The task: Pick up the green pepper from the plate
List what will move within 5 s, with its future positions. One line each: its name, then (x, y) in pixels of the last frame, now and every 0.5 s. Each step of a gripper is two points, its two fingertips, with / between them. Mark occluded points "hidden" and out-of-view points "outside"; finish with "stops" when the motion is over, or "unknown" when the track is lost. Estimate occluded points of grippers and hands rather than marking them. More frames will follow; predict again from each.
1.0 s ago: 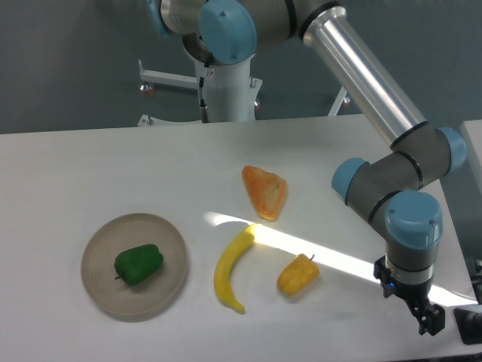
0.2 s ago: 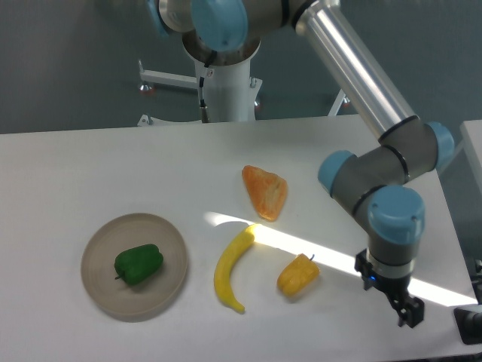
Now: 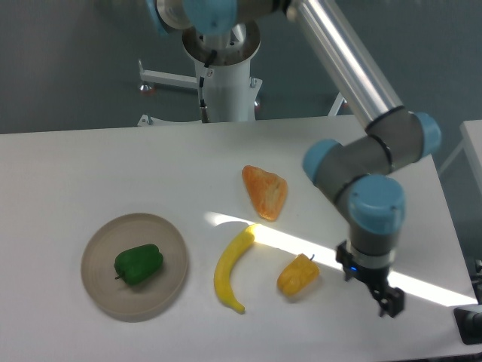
green pepper: (139, 264) (139, 264) (139, 264) (139, 264) (139, 264) (139, 264) (139, 264) (136, 264) (133, 264) (132, 267) (189, 262)
gripper: (384, 312)/(352, 279) (312, 287)/(278, 259) (257, 265)/(222, 241) (215, 267)/(180, 245) (189, 262)/(154, 241) (163, 261)/(131, 238) (158, 264)/(127, 240) (156, 268)/(125, 244) (145, 266)/(131, 254) (144, 266)/(133, 257) (198, 265)/(186, 255)

